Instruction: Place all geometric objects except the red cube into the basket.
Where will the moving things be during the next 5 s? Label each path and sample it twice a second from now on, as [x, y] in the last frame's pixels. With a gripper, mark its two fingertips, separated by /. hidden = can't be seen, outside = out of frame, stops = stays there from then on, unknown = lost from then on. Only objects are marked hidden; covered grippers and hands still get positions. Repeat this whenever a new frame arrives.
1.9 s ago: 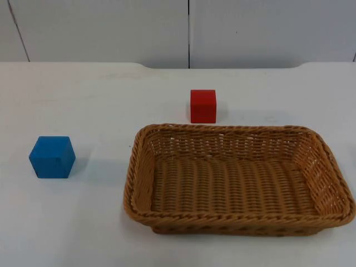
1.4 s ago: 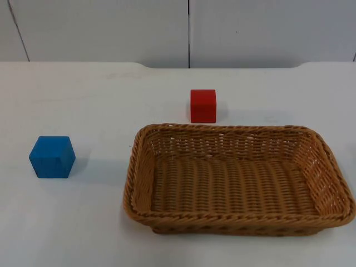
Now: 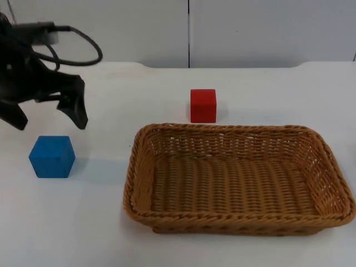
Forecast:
blue cube: [52, 157] [52, 157] [41, 124] [79, 87] [180, 124] [195, 171] [198, 172] stops
robot's left gripper: [30, 124]/[76, 123] [34, 159]/[80, 158] [36, 149]/[62, 149] [32, 62]/[62, 65] [169, 117]/[194, 127] [188, 166]/[211, 181] [186, 166]/[222, 188] [184, 120]/[231, 143] [116, 118]/[164, 134] outside/[50, 132] outside/[3, 152]

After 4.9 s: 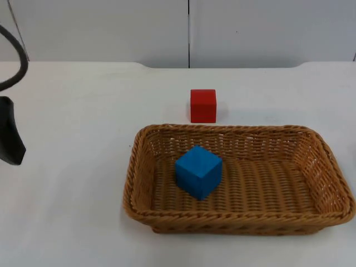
green ball: hidden hidden hidden hidden hidden hidden hidden hidden [280, 131] [279, 141] [277, 158]
robot's left gripper: outside/[6, 156] outside stops
robot's right gripper: outside outside outside outside outside outside outside [345, 104]/outside [268, 129]/[289, 120] [258, 174]/[277, 165] [252, 176]/[281, 162]

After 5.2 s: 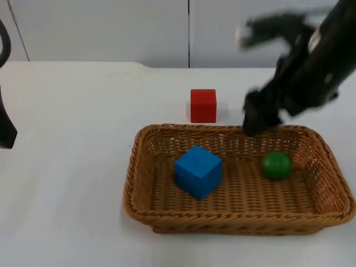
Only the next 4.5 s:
green ball: [276, 165] [275, 161] [273, 157] stops
robot's right gripper: [252, 132]/[283, 118] outside outside outside outside outside outside outside outside outside

